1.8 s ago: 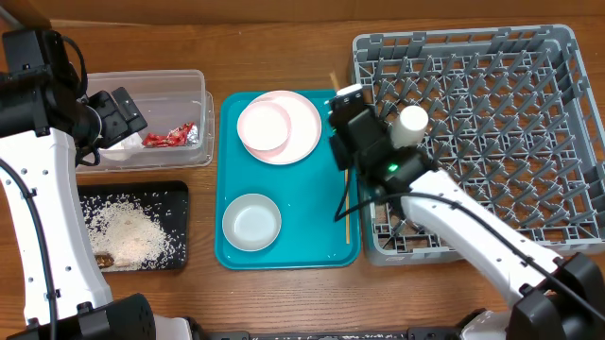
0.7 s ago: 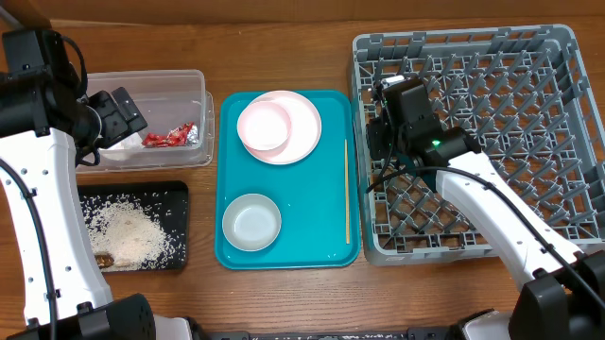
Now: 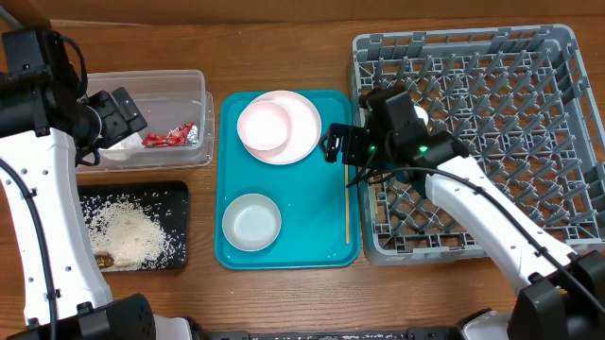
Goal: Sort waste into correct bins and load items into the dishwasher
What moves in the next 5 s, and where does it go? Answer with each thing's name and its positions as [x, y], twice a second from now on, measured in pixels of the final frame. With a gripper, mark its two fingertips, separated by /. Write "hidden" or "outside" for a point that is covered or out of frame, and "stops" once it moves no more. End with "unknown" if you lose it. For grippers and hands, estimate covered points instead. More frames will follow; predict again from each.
wooden chopstick: [347, 192] [347, 192] [347, 192] [347, 192] [346, 192] [337, 193] [327, 194] stops
robot's right gripper: [320, 146]/[361, 151] [310, 162]/[325, 165] [316, 171]/[333, 173] [327, 182]/[349, 183] [323, 189]/[350, 189] [317, 193]/[336, 193] [318, 192]/[332, 192] [324, 190]/[332, 190] stops

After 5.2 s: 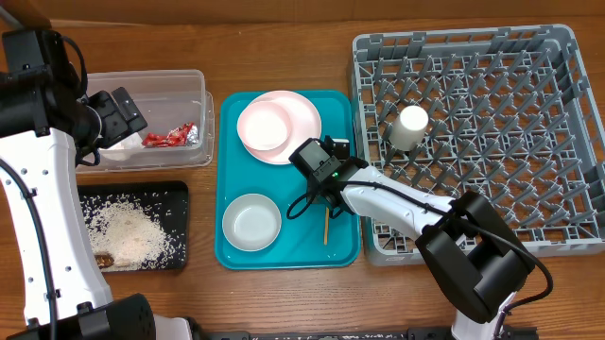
wooden chopstick: [329, 193] [328, 193] [333, 180] [362, 126] [382, 124] [381, 129] [377, 142] [375, 156] stops
robot's right gripper: [328, 189]/[333, 189] [330, 188]/[330, 188] [332, 177]/[332, 177] [366, 119]/[366, 119] [386, 122]/[386, 122] [381, 125]/[381, 125] [374, 132]/[379, 131] [368, 139]/[380, 136] [347, 142]/[363, 140] [321, 159]/[339, 156] [280, 179]/[296, 171]

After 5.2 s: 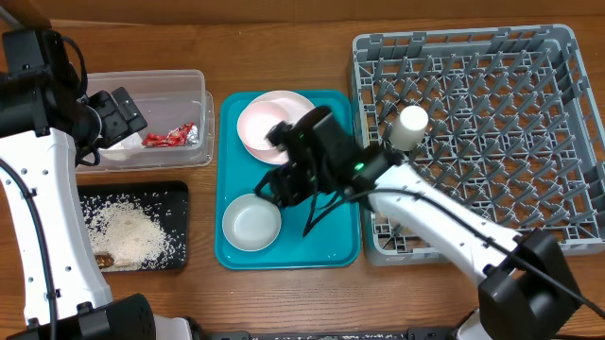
pale grey bowl: [251, 222] [251, 222] [251, 222] [251, 222] [256, 221] [269, 213] [286, 200] [296, 193] [296, 193] [296, 193] [302, 193]
robot's right gripper: [257, 196]/[273, 185] [230, 234]/[248, 216] [232, 241]/[250, 223] [249, 232]/[268, 215] [250, 229]/[269, 212] [270, 217]/[289, 202] [291, 190]/[316, 177] [282, 188]/[315, 173] [256, 209]/[283, 194] [276, 214]/[282, 211] [278, 207]/[278, 207]

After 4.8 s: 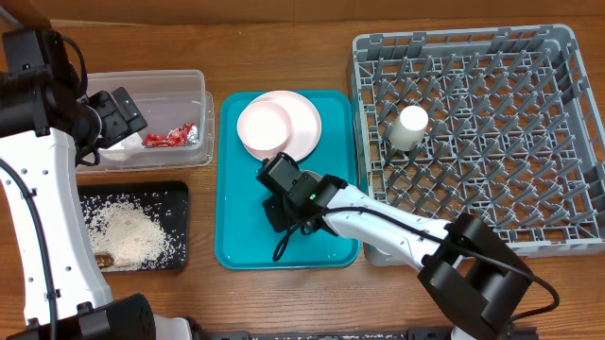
pale grey bowl: [297, 195] [310, 189] [344, 179] [368, 180] [392, 180] [396, 186] [394, 191] stops
robot's right gripper: [278, 210]/[279, 210] [287, 194]/[287, 194] [335, 171]/[335, 171] [389, 152]/[389, 152] [407, 163]/[407, 163] [414, 172]/[415, 174] [442, 163]/[445, 169] [445, 120]/[458, 128] [322, 140]/[346, 127] [252, 147]/[280, 124] [243, 158]/[266, 135]

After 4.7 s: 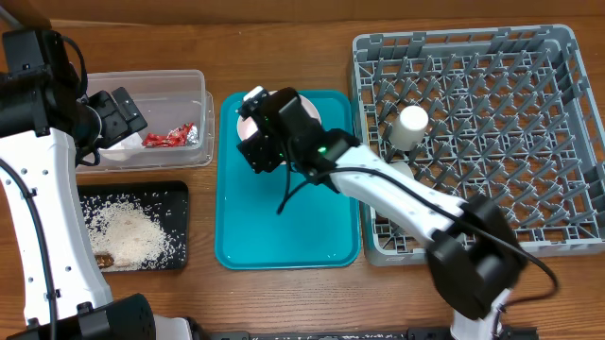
small pink bowl: [264, 126] [265, 128] [268, 130] [276, 121] [345, 38] [366, 48] [386, 57] [381, 64] [380, 61] [378, 55] [376, 58]
robot's right gripper: [241, 149]/[266, 126] [247, 162]/[267, 139] [259, 155]/[265, 147] [256, 137]/[256, 137] [333, 45]/[333, 45] [421, 43]/[421, 43] [411, 52]/[411, 52] [381, 50]/[381, 50] [383, 47]/[383, 47] [378, 37]/[378, 38] [376, 45]/[376, 45]

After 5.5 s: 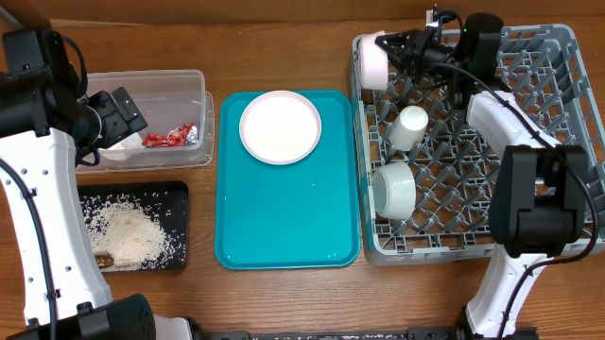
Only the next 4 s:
small pink bowl: [373, 61] [379, 75] [380, 85] stops
pale pink plate: [281, 127] [281, 127] [281, 127] [281, 127] [281, 127] [281, 127] [281, 127] [283, 129] [293, 139]
robot's right gripper: [377, 42]/[378, 44] [386, 36]/[388, 53] [438, 30]/[435, 50] [473, 23]/[473, 58] [416, 40]/[454, 54] [284, 113]/[329, 101] [278, 146]/[318, 132] [279, 152]/[318, 138] [281, 176]/[319, 163]

